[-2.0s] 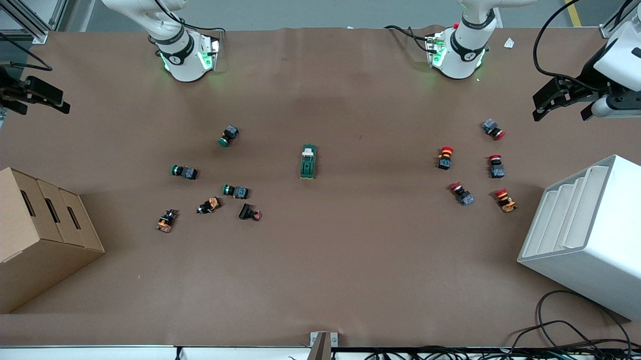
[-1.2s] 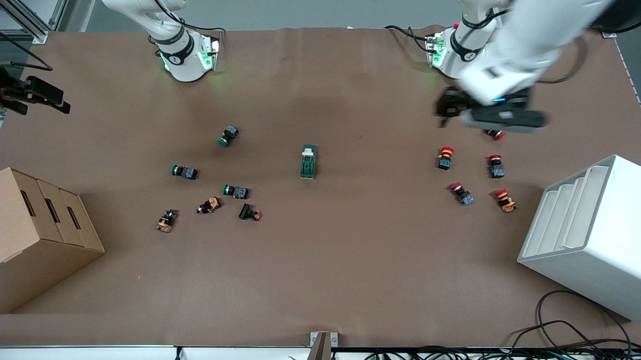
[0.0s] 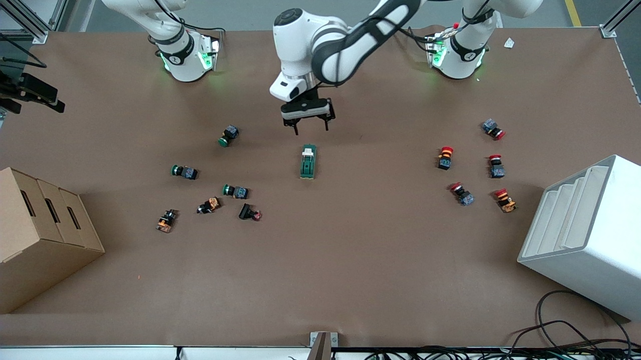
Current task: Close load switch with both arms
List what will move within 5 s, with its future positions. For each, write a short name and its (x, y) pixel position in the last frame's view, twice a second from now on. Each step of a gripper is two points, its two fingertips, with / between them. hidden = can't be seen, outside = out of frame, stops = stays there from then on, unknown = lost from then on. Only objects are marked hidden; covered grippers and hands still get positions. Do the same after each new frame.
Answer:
robot's left gripper: (297, 133)/(325, 129) (292, 135)/(316, 132) (295, 135)/(319, 136) (299, 143)/(323, 145) stops
robot's right gripper: (22, 110)/(62, 109) (35, 130)/(73, 130) (98, 149)/(130, 156) (194, 148)/(219, 165) (259, 157)/(279, 174) (284, 158)/(304, 173) (297, 148)/(317, 162) (306, 146)/(325, 159) (306, 149)/(326, 163) (306, 150)/(325, 165) (306, 155)/(324, 170)

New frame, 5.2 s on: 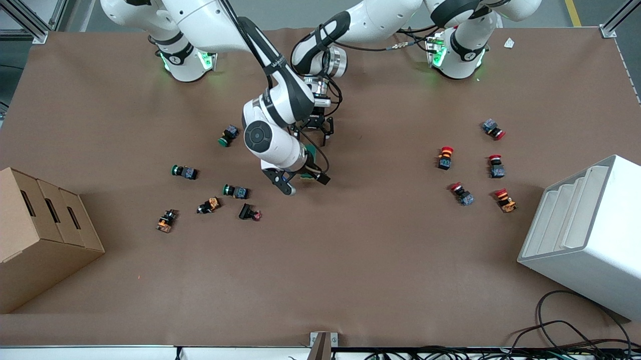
robot's left gripper: (299, 144)/(323, 146) (299, 145)/(323, 147) (299, 146)/(323, 148) (299, 146)/(323, 148) (297, 150)/(321, 150) (286, 149)/(313, 144) (306, 156)/(336, 147) (377, 172)/(415, 161) (445, 160)/(489, 150) (511, 146)/(557, 143) (518, 127)/(563, 127)
robot's right gripper: (308, 162)/(326, 178) (309, 169)/(327, 185) (306, 175)/(324, 190) (263, 192)/(284, 205) (177, 195)/(203, 203) (93, 173)/(126, 175) (54, 167)/(91, 168) (25, 164)/(64, 166) (29, 163)/(69, 163) (31, 157)/(69, 158) (19, 135)/(59, 135)

